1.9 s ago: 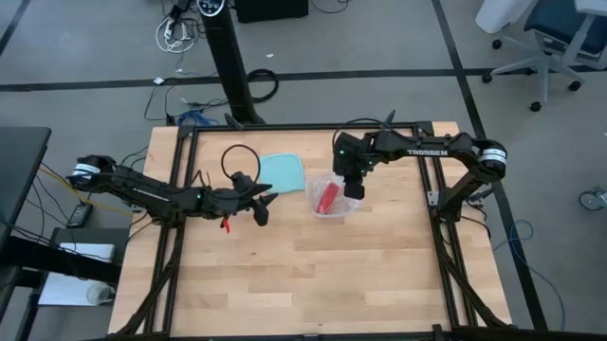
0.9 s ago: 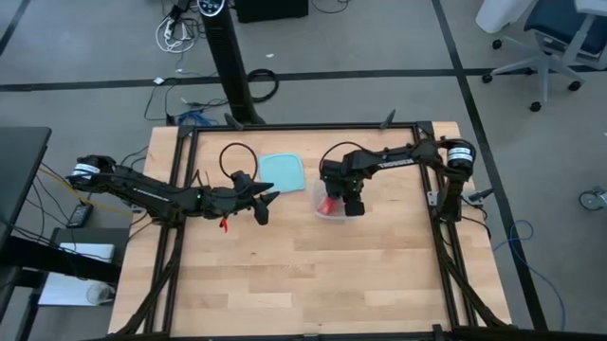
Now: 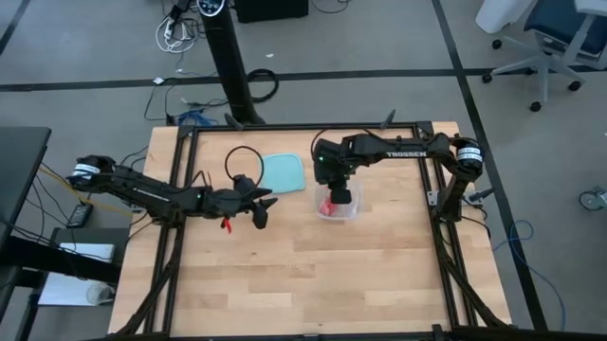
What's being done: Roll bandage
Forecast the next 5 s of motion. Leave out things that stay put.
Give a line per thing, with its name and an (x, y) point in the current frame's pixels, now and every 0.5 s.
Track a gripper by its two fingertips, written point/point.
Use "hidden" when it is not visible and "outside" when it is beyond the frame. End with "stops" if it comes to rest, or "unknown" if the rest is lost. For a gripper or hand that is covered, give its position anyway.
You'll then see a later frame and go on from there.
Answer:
teal plastic lid: (282, 173) (282, 173) (282, 173) (282, 173) (282, 173) (282, 173) (283, 175) (276, 173) (276, 178) (285, 188) (286, 190)
robot's left gripper: (273, 191)/(278, 198) (253, 193)/(260, 200) (250, 172)/(258, 177) (257, 162)/(263, 164) (259, 155)/(266, 158) (260, 162)/(266, 164) (262, 161)/(267, 163) (265, 162)/(265, 162) (266, 164)/(266, 164) (265, 172)/(265, 172) (271, 187)/(271, 187)
robot's right gripper: (329, 188)/(328, 183) (308, 174)/(307, 169) (300, 170)/(299, 165) (302, 159)/(302, 154) (309, 166)/(309, 162) (302, 163)/(302, 158) (301, 169)/(301, 164) (303, 170)/(303, 166) (303, 171)/(303, 167) (301, 170)/(300, 165) (302, 190)/(300, 185)

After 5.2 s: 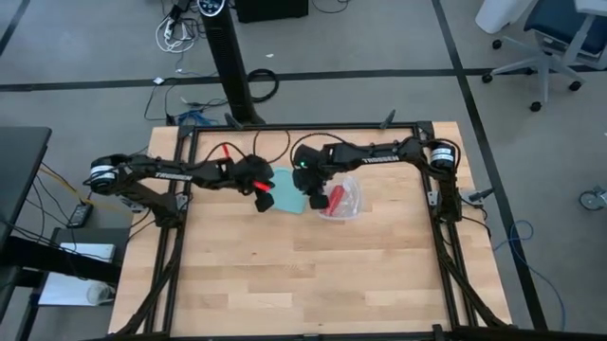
teal plastic lid: (286, 190) (288, 195) (289, 216) (289, 228) stops
robot's left gripper: (274, 186)/(275, 186) (275, 196)/(278, 204) (274, 228)/(276, 234) (285, 219)/(287, 226) (281, 217)/(284, 222) (280, 224)/(281, 227) (273, 211)/(274, 214) (269, 198)/(271, 202) (272, 199)/(275, 203) (271, 200)/(275, 201) (276, 210)/(279, 212)
robot's right gripper: (303, 196)/(302, 191) (304, 214)/(302, 209) (311, 230)/(308, 225) (310, 246)/(308, 240) (313, 252)/(311, 246) (314, 254)/(314, 249) (309, 270)/(309, 264) (316, 256)/(317, 249) (310, 251)/(310, 241) (309, 237)/(309, 227) (309, 237)/(308, 228)

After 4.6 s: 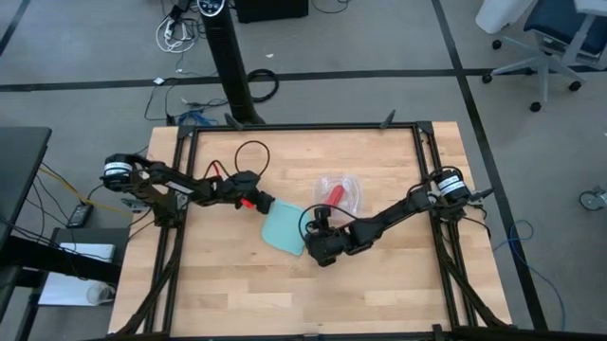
teal plastic lid: (287, 227) (287, 229) (287, 232) (289, 234) (291, 235) (307, 230) (329, 189) (339, 187) (340, 191) (339, 195) (338, 198)
robot's left gripper: (272, 201)/(275, 203) (277, 209)/(280, 211) (280, 212)/(281, 213) (284, 216)/(284, 216) (286, 216)/(287, 216) (298, 206)/(298, 206) (311, 171)/(311, 171) (322, 168)/(322, 168) (324, 173)/(325, 173) (325, 176)/(326, 176) (322, 180)/(322, 180)
robot's right gripper: (309, 235)/(308, 226) (309, 238)/(307, 229) (308, 241)/(307, 231) (308, 243)/(306, 234) (309, 241)/(308, 231) (331, 224)/(331, 214) (353, 204)/(356, 194) (355, 201)/(359, 192) (354, 205)/(357, 196) (351, 202)/(353, 194) (347, 202)/(349, 193)

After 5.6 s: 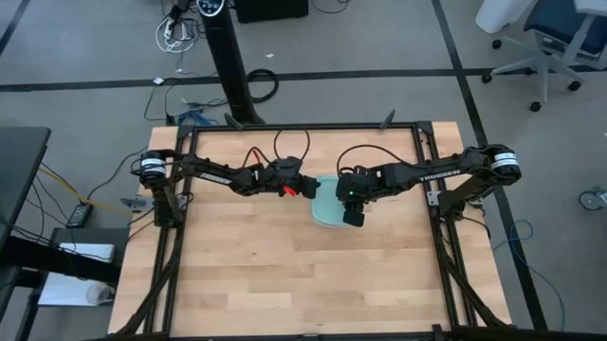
robot's left gripper: (319, 185)/(320, 185) (318, 188)/(320, 191) (315, 190)/(317, 193) (312, 192)/(314, 196) (315, 191)/(317, 194) (314, 192)/(316, 196) (311, 196)/(313, 200) stops
robot's right gripper: (344, 204)/(346, 196) (346, 206)/(347, 198) (347, 205)/(348, 196) (347, 206)/(347, 196) (355, 214)/(356, 204) (353, 200)/(355, 191) (366, 203)/(369, 194) (366, 213)/(369, 205) (362, 229)/(362, 221) (354, 230)/(354, 223) (359, 226)/(359, 223)

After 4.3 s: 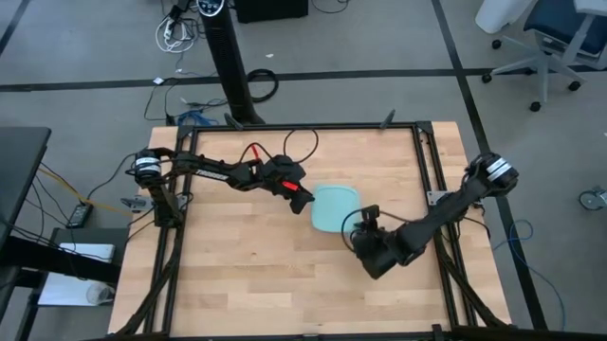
teal plastic lid: (336, 208) (339, 206) (343, 205) (346, 203) (347, 201) (349, 197) stops
robot's left gripper: (313, 196)/(315, 200) (313, 198)/(315, 201) (314, 199)/(316, 202) (315, 198)/(317, 202) (315, 200)/(317, 204) (316, 202)/(317, 206) (316, 205)/(316, 210) (317, 207)/(318, 211) (319, 209)/(319, 213) (319, 211)/(319, 216) (329, 195)/(330, 200)
robot's right gripper: (356, 231)/(355, 224) (357, 227)/(357, 223) (362, 226)/(362, 224) (368, 219)/(367, 217) (372, 216)/(371, 214) (375, 210)/(374, 208) (376, 206)/(376, 205) (379, 208)/(378, 205) (379, 204)/(378, 199) (387, 199)/(386, 194) (388, 201)/(390, 194)

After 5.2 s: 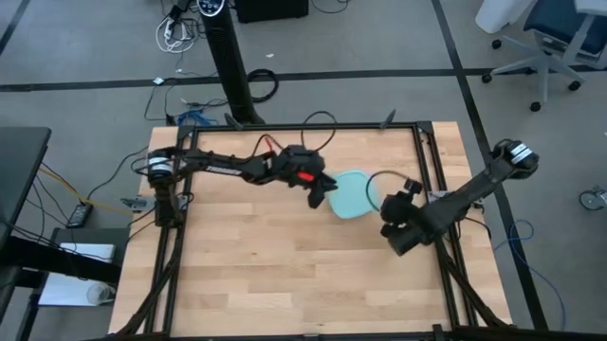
teal plastic lid: (352, 194) (353, 194) (344, 197) (332, 203) (325, 206) stops
robot's left gripper: (335, 184)/(336, 189) (339, 181)/(340, 186) (332, 187)/(334, 191) (326, 196)/(327, 200) (326, 195)/(327, 200) (328, 204)/(328, 210) (328, 228)/(328, 235) (309, 205)/(311, 210) (289, 200)/(292, 205) (292, 207)/(294, 212) (293, 211)/(294, 216)
robot's right gripper: (385, 201)/(388, 195) (389, 197)/(393, 192) (371, 200)/(373, 195) (357, 218)/(358, 212) (348, 221)/(350, 215) (355, 217)/(356, 213) (359, 214)/(360, 210) (358, 211)/(359, 206) (356, 210)/(357, 204) (348, 209)/(349, 203) (357, 202)/(359, 196)

